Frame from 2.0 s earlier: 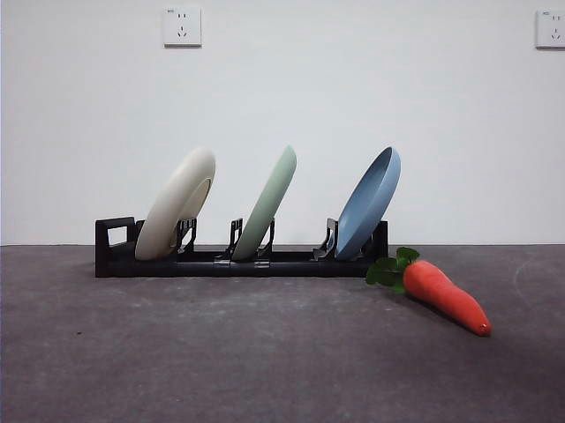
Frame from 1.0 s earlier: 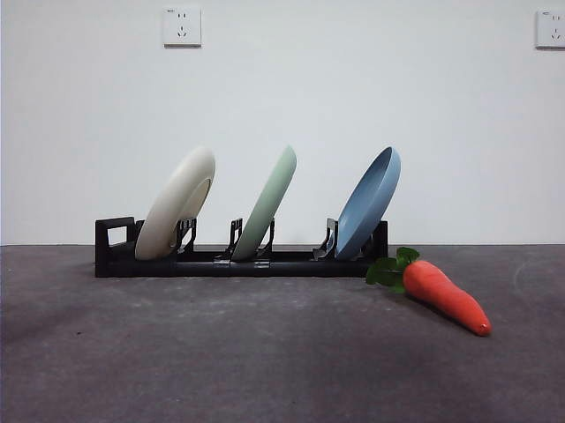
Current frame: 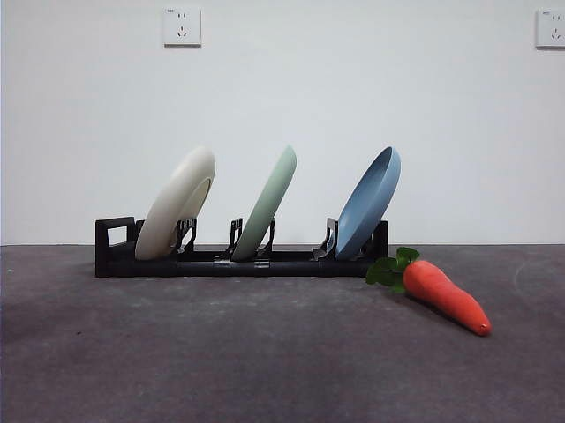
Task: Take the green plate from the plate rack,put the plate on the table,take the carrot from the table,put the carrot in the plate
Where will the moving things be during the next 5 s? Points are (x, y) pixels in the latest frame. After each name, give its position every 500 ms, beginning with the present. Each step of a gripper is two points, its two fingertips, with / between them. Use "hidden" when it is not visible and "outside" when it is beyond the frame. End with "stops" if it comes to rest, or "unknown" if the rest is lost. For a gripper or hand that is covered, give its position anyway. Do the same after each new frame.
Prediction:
green plate: (264, 204) (264, 204) (264, 204) (264, 204) (264, 203) (265, 192) (264, 139) (248, 104) (243, 202) (271, 303) (277, 317)
left gripper: outside outside (243, 72)/(294, 40) (259, 164)/(312, 154) (275, 180)/(307, 177) (289, 168)/(294, 164) (287, 107)/(291, 102) (277, 71)/(283, 70) (268, 194)/(274, 202) (281, 316)/(289, 348) (284, 333)/(296, 393)

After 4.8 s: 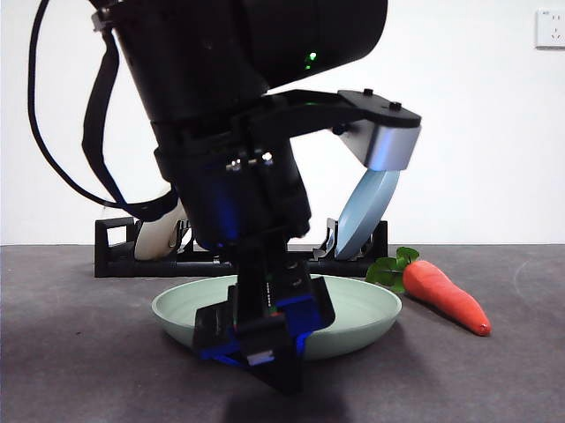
orange carrot with green leaves: (432, 290) (432, 290) (432, 290) (441, 285) (343, 261) (275, 276) (270, 295) stops
left gripper: (284, 333)/(296, 393) outside outside outside outside outside outside (183, 7)/(221, 0) (172, 11)/(212, 0) outside outside
right gripper: outside (416, 169)/(487, 205) (406, 263)/(473, 276) (423, 292)/(462, 284) (329, 270)/(365, 260) (263, 289)/(301, 278) (254, 231)/(323, 244) (374, 115)/(460, 168) (462, 54)/(518, 109) (480, 73)/(547, 123) (491, 85)/(563, 132)

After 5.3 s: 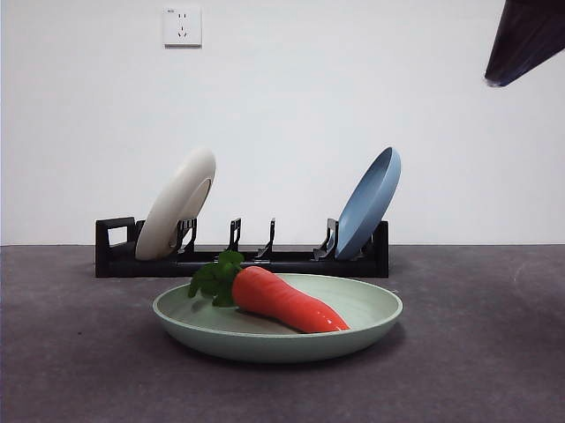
right gripper: (491, 85)/(563, 132) (491, 85)/(563, 132) (490, 85)/(563, 132) (490, 85)/(563, 132) (490, 85)/(563, 132) (490, 85)/(563, 132) (489, 85)/(563, 132) (467, 51)/(535, 86) (433, 0)/(489, 15) outside outside

